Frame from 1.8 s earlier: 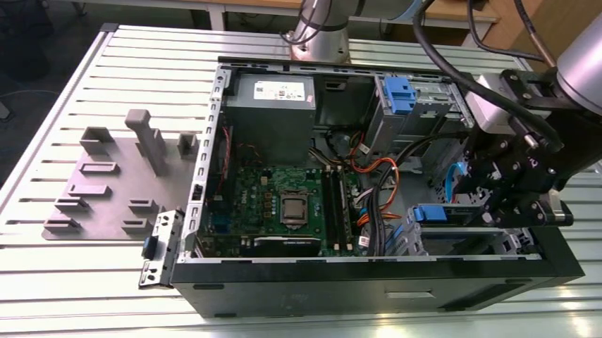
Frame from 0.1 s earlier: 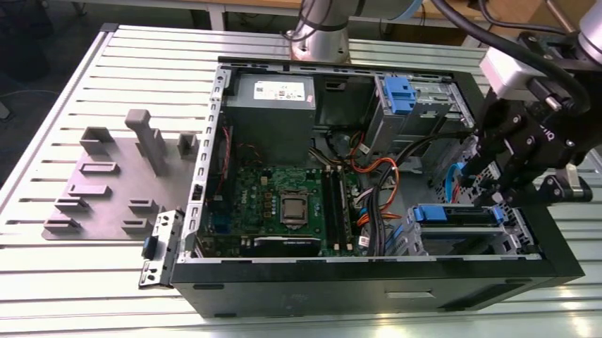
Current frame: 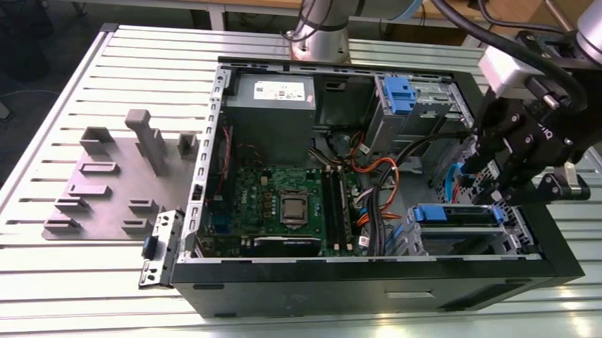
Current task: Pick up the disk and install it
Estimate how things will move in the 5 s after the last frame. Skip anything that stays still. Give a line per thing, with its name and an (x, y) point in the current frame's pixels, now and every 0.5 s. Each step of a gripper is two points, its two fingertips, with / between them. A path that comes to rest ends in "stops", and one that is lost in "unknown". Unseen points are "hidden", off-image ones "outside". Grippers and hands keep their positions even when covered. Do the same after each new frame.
gripper: (471, 170)/(483, 198) (470, 168)/(482, 195) (467, 172)/(479, 199) (467, 173)/(479, 200) (467, 173)/(478, 199) (469, 181)/(474, 192) (471, 184)/(473, 189) (470, 185)/(472, 189) stops

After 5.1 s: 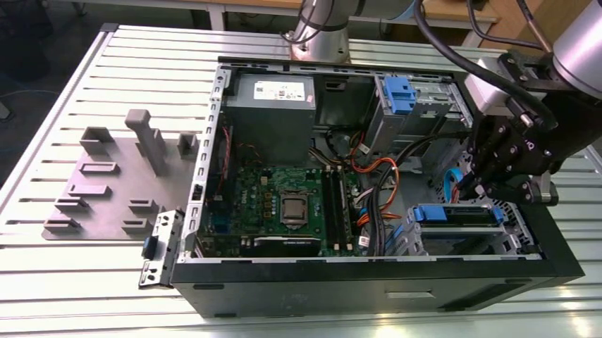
gripper: (467, 188)/(469, 193) (468, 190)/(469, 194) (469, 193)/(471, 197) (471, 197)/(472, 201) (469, 199)/(471, 203) stops

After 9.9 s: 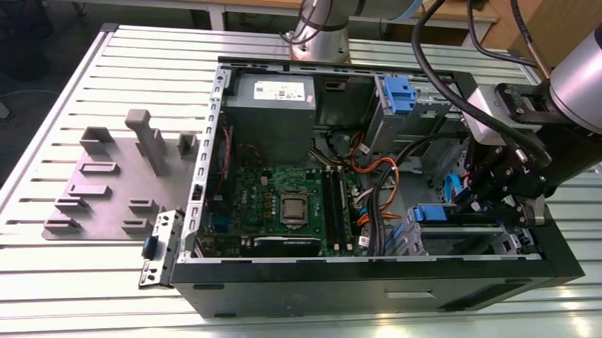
gripper: (464, 203)/(466, 207) (464, 203)/(466, 207) (464, 203)/(466, 208) (462, 197)/(468, 213) (462, 195)/(470, 214) (467, 190)/(475, 209) (470, 187)/(477, 206) (471, 186)/(479, 205) (473, 184)/(480, 203) stops

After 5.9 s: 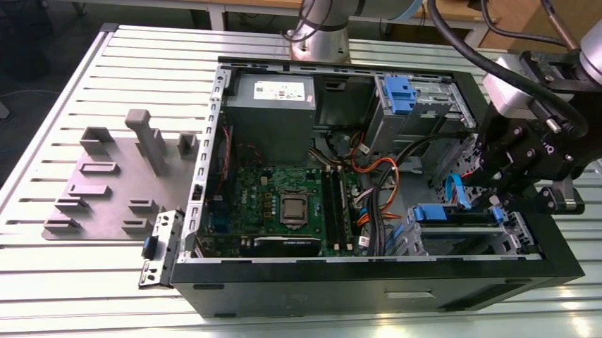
gripper: (474, 183)/(482, 202) (473, 180)/(481, 199) (473, 176)/(481, 195) (474, 175)/(482, 194) (478, 175)/(486, 194) (478, 175)/(486, 194) (478, 174)/(485, 192) stops

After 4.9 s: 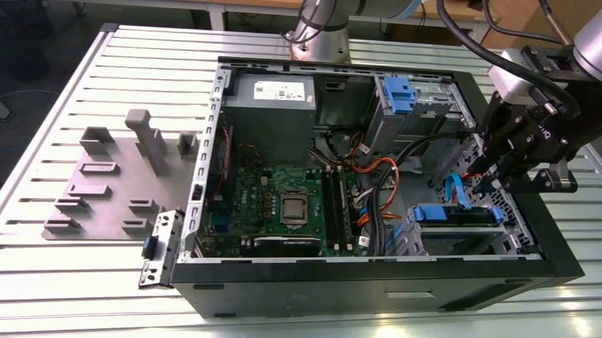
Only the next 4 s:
gripper: (478, 171)/(485, 188) (481, 170)/(488, 187) (485, 171)/(493, 187) (486, 171)/(494, 187) (486, 171)/(494, 187) (488, 175)/(492, 183) stops

